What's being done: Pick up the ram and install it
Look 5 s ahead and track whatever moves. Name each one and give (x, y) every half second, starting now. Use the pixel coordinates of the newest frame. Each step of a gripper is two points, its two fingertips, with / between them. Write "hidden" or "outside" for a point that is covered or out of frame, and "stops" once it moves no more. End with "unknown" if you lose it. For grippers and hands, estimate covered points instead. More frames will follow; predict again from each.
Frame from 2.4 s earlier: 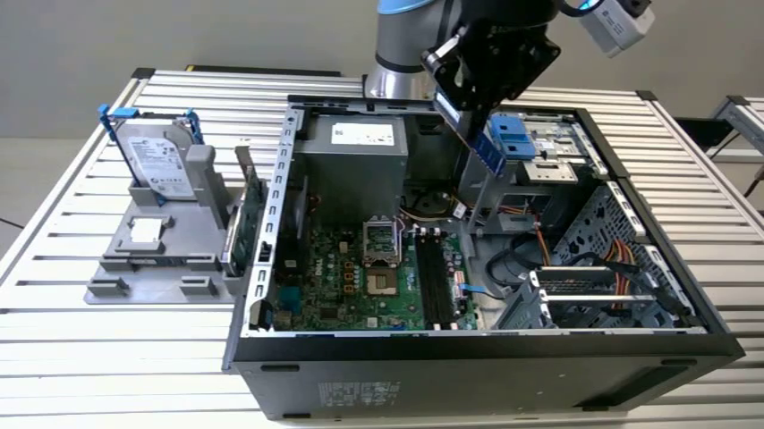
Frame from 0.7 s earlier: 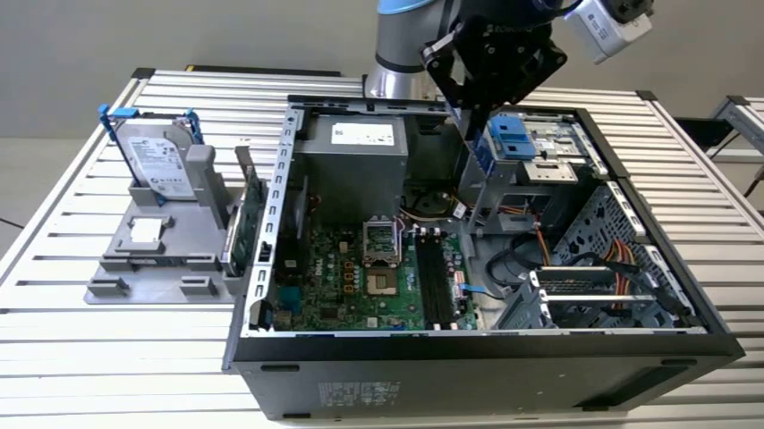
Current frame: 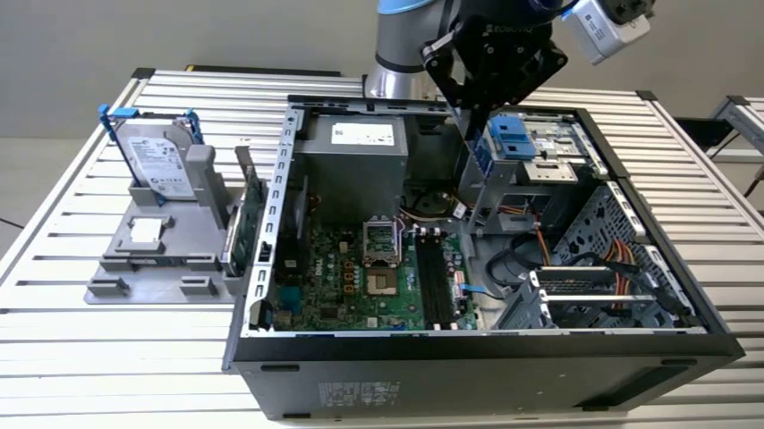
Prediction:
RAM stick: (469, 135) (469, 136) (469, 138) (469, 140) (469, 142) (469, 143) (472, 146) (475, 149) (476, 152) (476, 155) (475, 158)
gripper: (470, 134)/(470, 134) (470, 135)/(470, 135) (470, 138)/(470, 138) (470, 140)/(470, 140) (469, 141)/(469, 141) (469, 143)/(469, 143) (473, 147)/(473, 147) (477, 150)/(477, 150) (477, 153)/(477, 153) (477, 156)/(477, 156) (475, 159)/(475, 159)

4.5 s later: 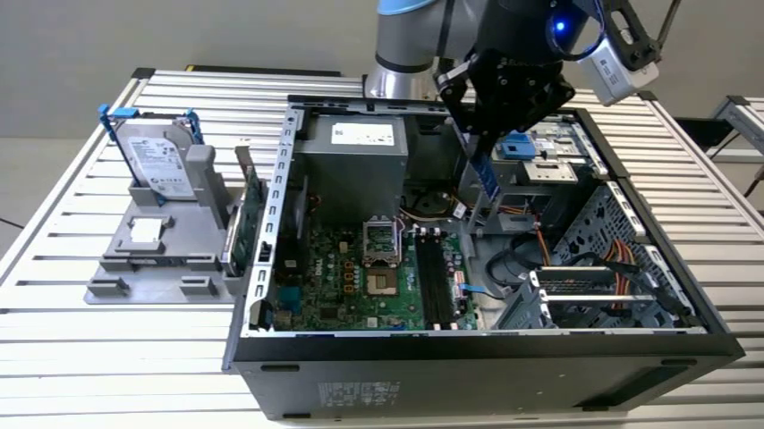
RAM stick: (476, 155) (475, 158) (473, 162) (472, 166) (469, 169) (467, 170) (465, 173) stops
gripper: (477, 156)/(477, 156) (475, 159)/(475, 159) (473, 162)/(473, 162) (471, 165)/(471, 165) (469, 167)/(469, 167) (467, 169)/(467, 169) stops

